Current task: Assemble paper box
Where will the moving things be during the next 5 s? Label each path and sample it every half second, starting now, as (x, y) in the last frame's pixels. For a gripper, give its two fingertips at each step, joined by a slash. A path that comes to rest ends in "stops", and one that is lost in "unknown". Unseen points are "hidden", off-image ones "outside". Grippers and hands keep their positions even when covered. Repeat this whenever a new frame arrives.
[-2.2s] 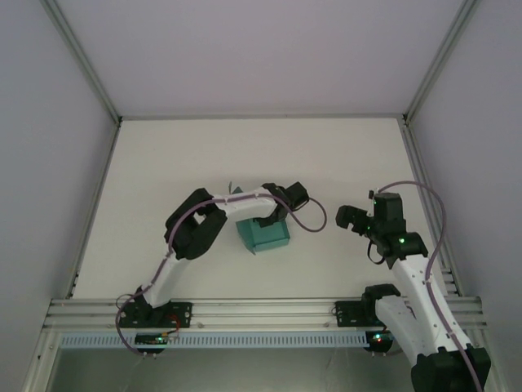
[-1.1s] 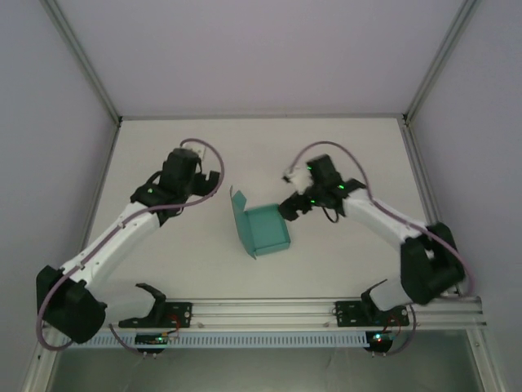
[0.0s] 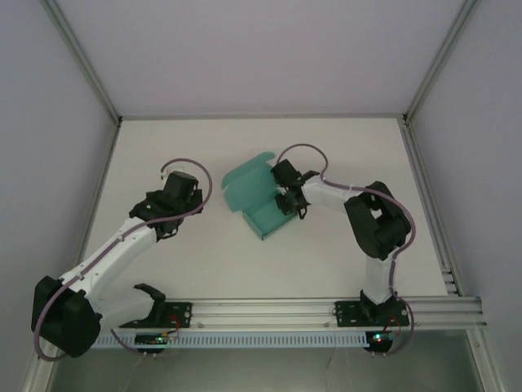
teal paper box: (260, 197) (257, 218) (257, 222) (258, 223) (258, 222) (261, 215) (263, 203) (265, 191) (265, 187) (262, 194) (258, 201)
robot's left gripper: (160, 195)/(191, 192) (167, 191)/(198, 189) (178, 184)/(209, 183) (211, 199)/(234, 207) (224, 204)/(235, 210) (227, 203)/(231, 205) (238, 176)/(238, 176) (250, 163)/(250, 163) (250, 173)/(250, 173) (246, 186)/(254, 185) (217, 183)/(243, 179)
robot's right gripper: (287, 205)/(292, 203) (285, 231)/(295, 230) (281, 205)/(303, 202) (265, 189)/(276, 174) (276, 199)/(277, 197) (280, 192)/(280, 192) (288, 174)/(288, 174) (292, 165)/(292, 165) (288, 175)/(289, 176) (288, 182)/(288, 182) (282, 188)/(283, 188)

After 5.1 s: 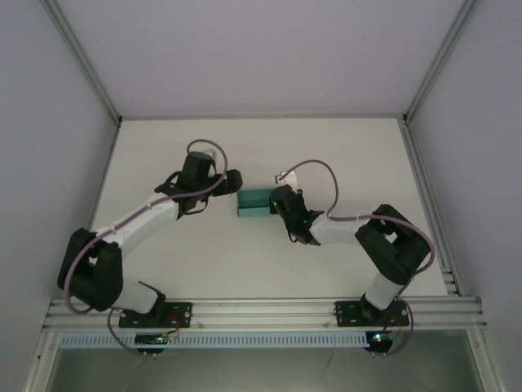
teal paper box: (258, 203) (250, 209) (249, 213) (251, 216) (251, 217) (251, 214) (255, 207) (302, 185) (300, 198) (300, 195) (285, 196)
robot's left gripper: (212, 181)/(237, 176) (227, 195)/(242, 188) (228, 203)/(239, 197) (231, 203)/(237, 200) (230, 203)/(232, 201) (229, 203)/(230, 202) (227, 193)/(242, 190) (263, 188)/(280, 216) (273, 187)/(285, 210) (278, 194)/(283, 205) (261, 195)/(266, 206)
robot's right gripper: (281, 188)/(282, 188) (271, 198)/(274, 197) (268, 216)/(281, 210) (275, 234)/(301, 224) (270, 203)/(293, 204) (256, 207)/(266, 213) (266, 195)/(272, 199) (315, 175)/(321, 183) (312, 187)/(318, 197) (310, 184)/(320, 199) (324, 155)/(350, 159)

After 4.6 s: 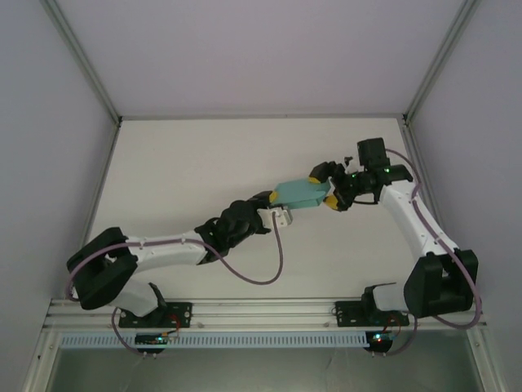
teal paper box: (300, 194) (281, 196) (268, 223) (269, 222) (270, 221) (271, 221) (269, 222) (268, 222) (266, 220) stops
robot's left gripper: (277, 193)/(282, 204) (255, 198)/(259, 210) (249, 222)/(252, 232) (252, 220)/(254, 230) (252, 220)/(255, 230) (252, 218)/(255, 228) (251, 217)/(254, 227) (248, 203)/(259, 228) (230, 201)/(243, 210) (236, 206)/(241, 209) (240, 206)/(240, 206)
robot's right gripper: (311, 179)/(325, 198) (321, 158)/(348, 156) (296, 193)/(313, 176) (291, 205)/(298, 195) (293, 201)/(293, 201) (292, 201)/(292, 201) (292, 205)/(292, 205) stops

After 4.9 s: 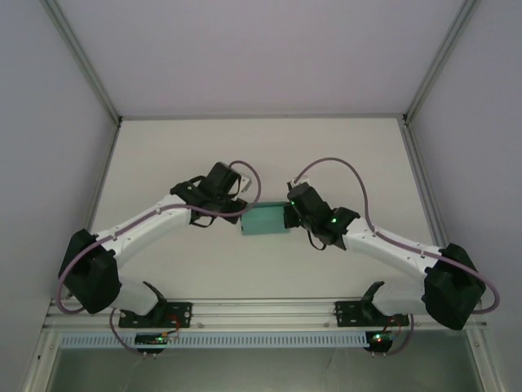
teal paper box: (265, 218) (265, 217) (267, 217) (269, 217) (271, 218) (277, 227) (282, 235) (288, 244) (292, 250) (291, 248) (289, 246)
robot's left gripper: (240, 206)/(240, 206) (242, 204)/(242, 204) (242, 234)/(242, 234) (243, 221)/(243, 221) (247, 204)/(247, 204) (254, 215)/(254, 215) (259, 224)/(259, 224) (265, 230)/(265, 230) (267, 232)/(267, 232) (254, 228)/(270, 242) (237, 217)/(263, 230)
robot's right gripper: (290, 205)/(290, 205) (290, 206)/(290, 206) (290, 224)/(290, 224) (289, 212)/(289, 212) (292, 199)/(292, 199) (299, 207)/(299, 207) (301, 215)/(306, 214) (302, 231)/(324, 225) (302, 228)/(322, 225) (300, 235)/(318, 232) (300, 231)/(318, 228)

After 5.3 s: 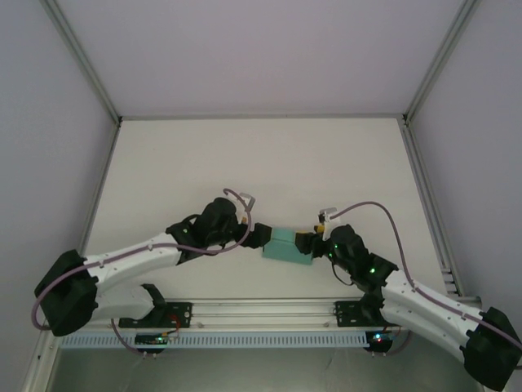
teal paper box: (288, 246) (286, 247) (286, 248) (281, 250) (279, 252) (278, 253) (278, 253) (280, 253) (281, 250) hidden (281, 231)
robot's left gripper: (248, 219)/(270, 227) (260, 232)/(267, 233) (263, 233)/(266, 234) (262, 231)/(265, 232) (259, 226)/(262, 227) (248, 222)/(265, 225) (217, 208)/(244, 211) (194, 219)/(222, 218) (191, 219)/(219, 218) (186, 219)/(214, 217) (185, 218)/(214, 216)
robot's right gripper: (298, 232)/(315, 228) (296, 236)/(313, 230) (304, 235)/(321, 228) (302, 239)/(320, 230) (289, 245)/(308, 232) (289, 237)/(313, 220) (270, 243)/(290, 223) (275, 255)/(286, 237) (282, 254)/(284, 235) (277, 233)/(276, 216) (282, 251)/(278, 224)

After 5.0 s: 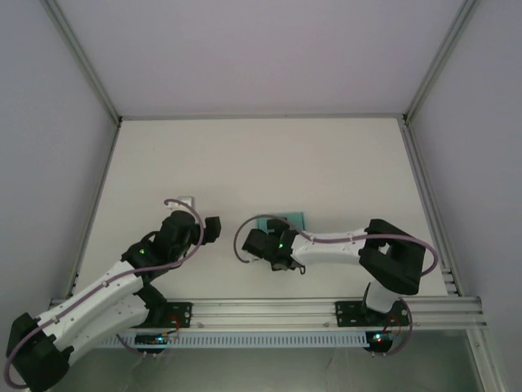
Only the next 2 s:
robot's left gripper: (185, 218)/(214, 216) (171, 210)/(201, 205) (135, 190)/(164, 181) (134, 187)/(163, 180) (136, 185)/(164, 178)
robot's right gripper: (282, 252)/(278, 224) (291, 228)/(307, 202) (342, 190)/(372, 188) (345, 191)/(372, 191) (346, 186)/(374, 187)

